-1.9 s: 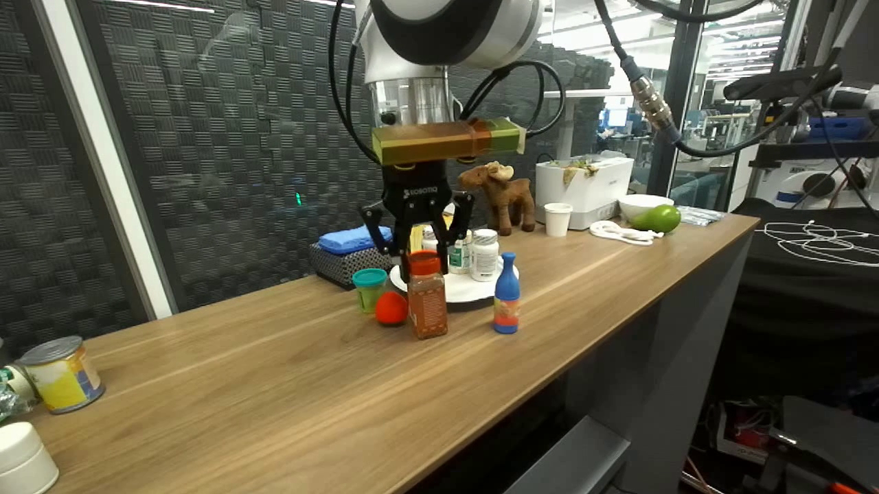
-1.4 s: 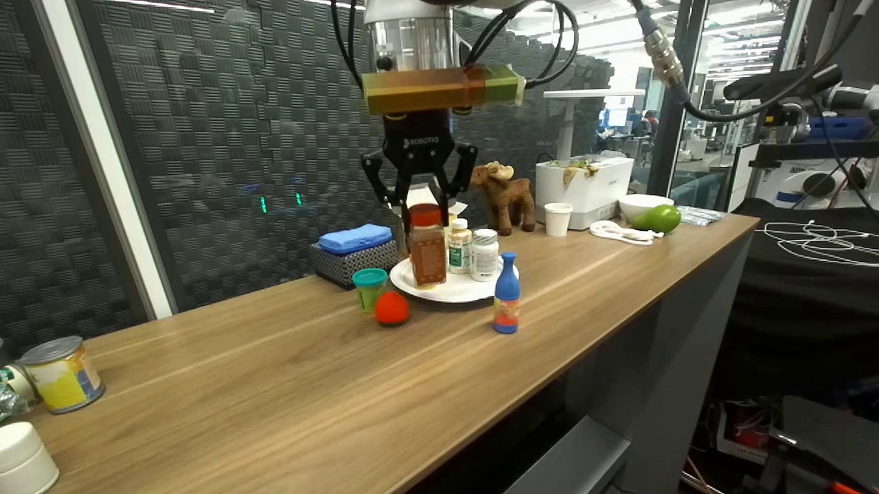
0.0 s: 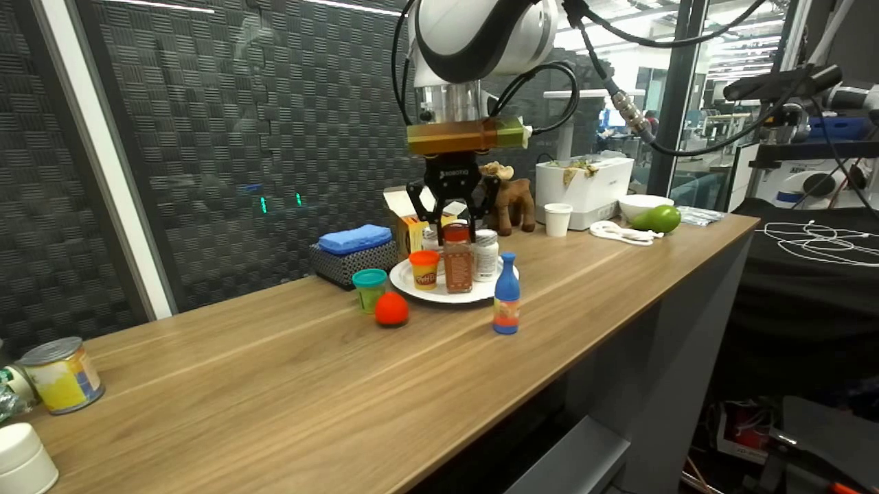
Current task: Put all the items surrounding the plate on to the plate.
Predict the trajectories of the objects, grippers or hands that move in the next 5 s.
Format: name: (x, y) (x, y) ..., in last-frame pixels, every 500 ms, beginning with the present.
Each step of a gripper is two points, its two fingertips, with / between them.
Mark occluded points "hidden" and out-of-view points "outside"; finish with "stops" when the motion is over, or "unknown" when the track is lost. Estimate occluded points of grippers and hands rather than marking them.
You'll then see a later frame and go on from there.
gripper: (471, 241)/(443, 244) (469, 235)/(442, 238) (471, 233)/(433, 237) (449, 206)/(392, 218) (421, 240)/(367, 255) (391, 252)/(337, 266) (378, 270)/(322, 284) (374, 270)/(317, 285) (367, 255)/(310, 269) (369, 258)/(312, 273) (377, 264)/(321, 279)

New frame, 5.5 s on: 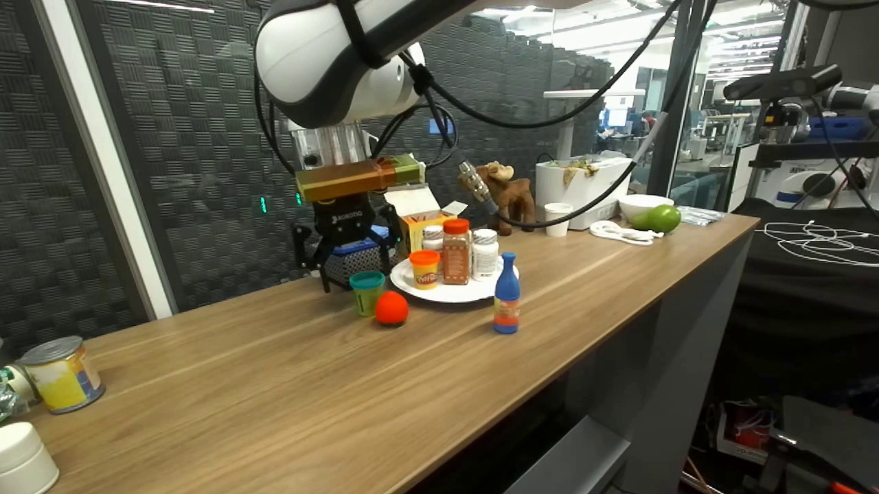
green tub with teal lid: (368, 292) (362, 293) (360, 285) (378, 258) (414, 259) (447, 264) (467, 271) (472, 276) stops
gripper: (386, 272)/(330, 290) (381, 283)/(344, 296) (377, 278)/(345, 288) (395, 247)/(362, 255) (430, 255)/(399, 261) (463, 259)/(433, 264) (482, 267)/(453, 271) (494, 272)/(455, 277) (500, 242)/(443, 249) (466, 248)/(404, 260) (432, 284)/(375, 301)

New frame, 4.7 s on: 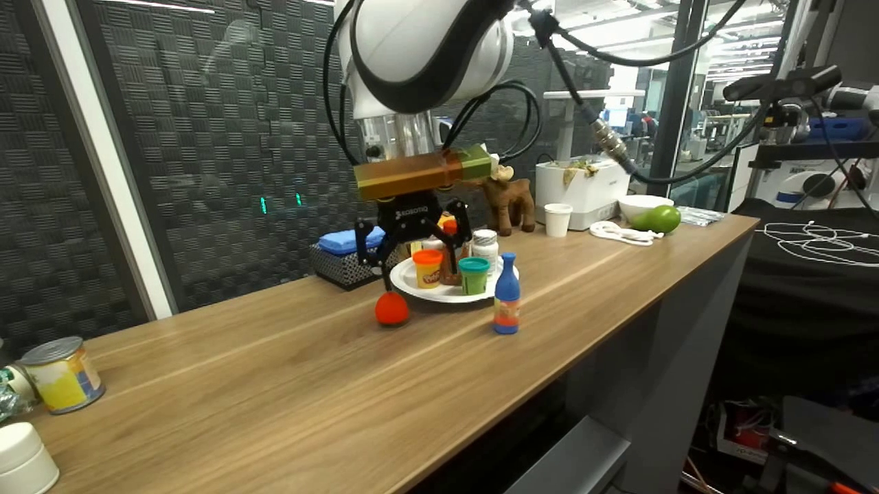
red toy strawberry: (391, 309) (421, 317) (436, 344) (436, 353) (431, 345) (426, 336) (425, 334) (426, 334) (427, 335) (421, 332) (417, 321)
gripper: (451, 271)/(392, 287) (418, 287)/(361, 305) (407, 289)/(349, 308) (425, 276)/(366, 293) (419, 282)/(352, 298) (434, 304)/(363, 324) (448, 318)/(378, 339) (456, 328)/(386, 347) (458, 330)/(394, 345) (438, 351)/(411, 358) (424, 348)/(423, 348)

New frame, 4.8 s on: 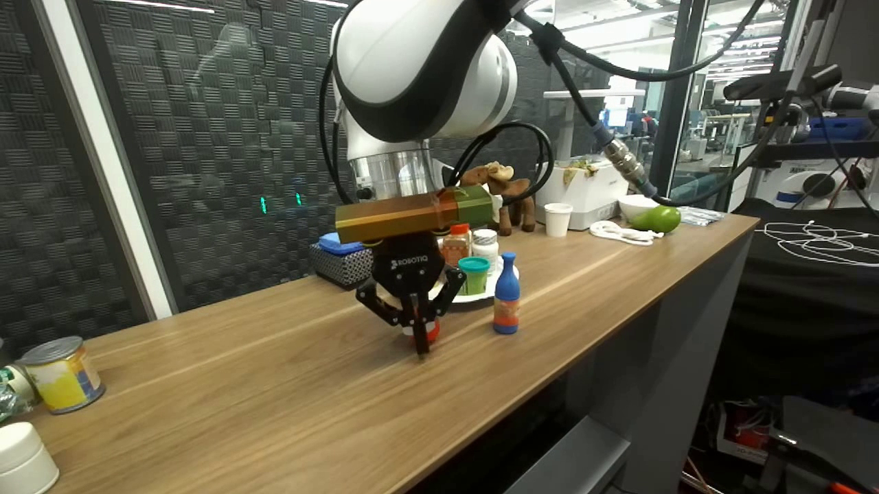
red toy strawberry: (420, 327) (413, 314) (411, 309) (409, 306) (407, 303) (404, 304) (404, 298) (412, 273) (434, 273) (438, 283) (435, 283)
gripper: (424, 350)/(423, 351) (435, 340)/(410, 346) (452, 314)/(393, 331) (452, 304)/(392, 321) (443, 297)/(387, 312) (423, 308)/(391, 317) (419, 305)/(387, 313) (427, 278)/(397, 284) (450, 276)/(417, 283) (456, 254)/(400, 265) (483, 235)/(422, 246)

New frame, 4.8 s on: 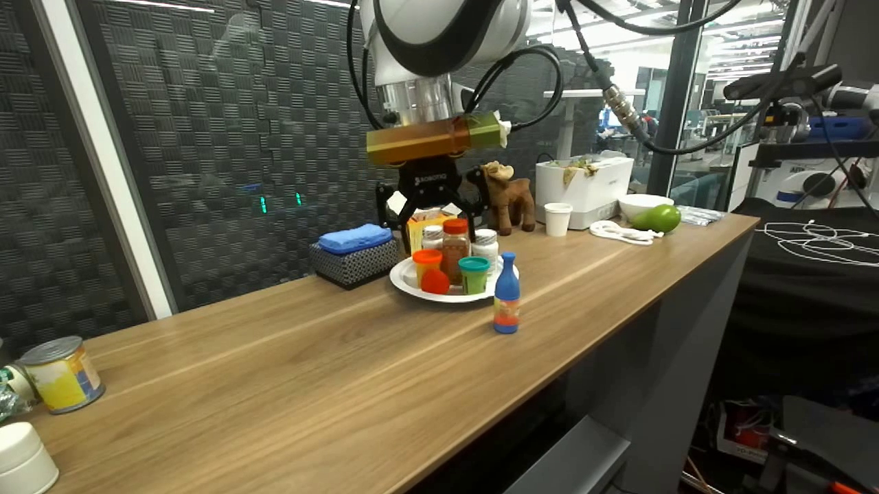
small blue bottle: (507, 295) (508, 295) (508, 294) (508, 294) (505, 296) (505, 296) (504, 295) (503, 292) (514, 266) (521, 242) (510, 239)
gripper: (470, 241)/(412, 251) (496, 237)/(431, 248) (515, 250)/(449, 256) (515, 241)/(450, 243) (518, 247)/(453, 249) (524, 259)/(458, 260) (515, 272)/(472, 272) (510, 276)/(494, 277) (524, 245)/(509, 245) (530, 224)/(516, 224) (518, 224)/(505, 223)

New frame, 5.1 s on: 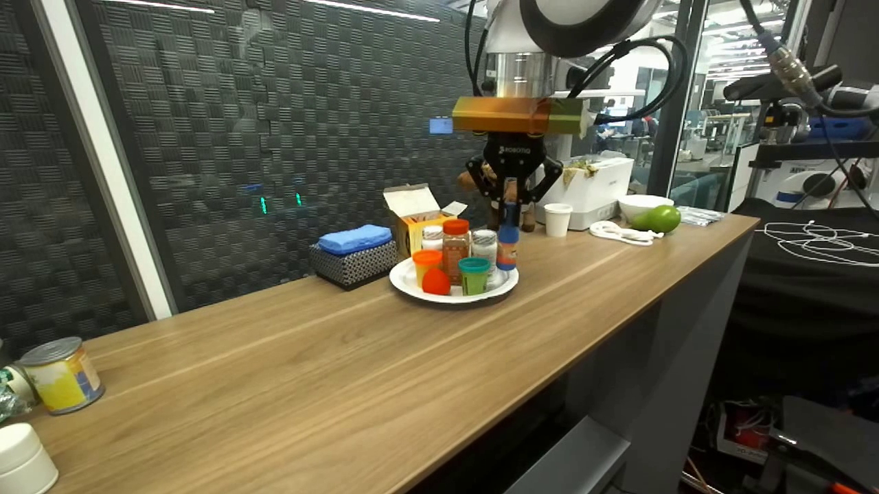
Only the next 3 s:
small blue bottle: (508, 239) (495, 248) (488, 255) stops
gripper: (516, 224)/(503, 222) (501, 234)/(489, 233) (494, 244)/(482, 242) (500, 242)/(470, 239) (509, 213)/(454, 208) (526, 145)/(459, 150) (506, 100)/(433, 111)

